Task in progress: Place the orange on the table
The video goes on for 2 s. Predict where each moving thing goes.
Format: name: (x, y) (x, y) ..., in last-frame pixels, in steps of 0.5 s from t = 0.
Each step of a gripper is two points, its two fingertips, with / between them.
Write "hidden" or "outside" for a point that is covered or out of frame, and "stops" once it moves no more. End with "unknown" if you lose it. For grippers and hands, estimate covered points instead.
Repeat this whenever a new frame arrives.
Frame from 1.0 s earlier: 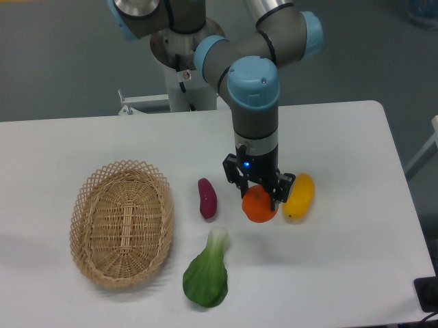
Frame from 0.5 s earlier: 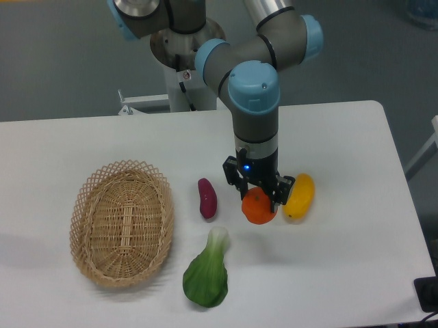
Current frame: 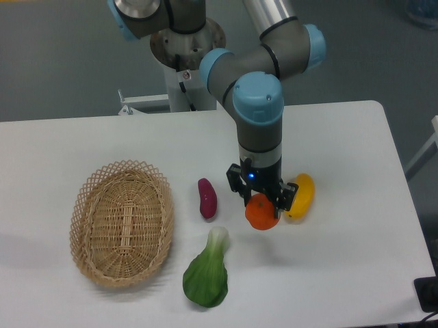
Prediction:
orange: (262, 212) (266, 232) (266, 235) stops
gripper: (274, 214)/(250, 204) (280, 231)/(255, 226) (279, 235)/(255, 230) (281, 236)/(252, 229) (297, 236)/(257, 229)

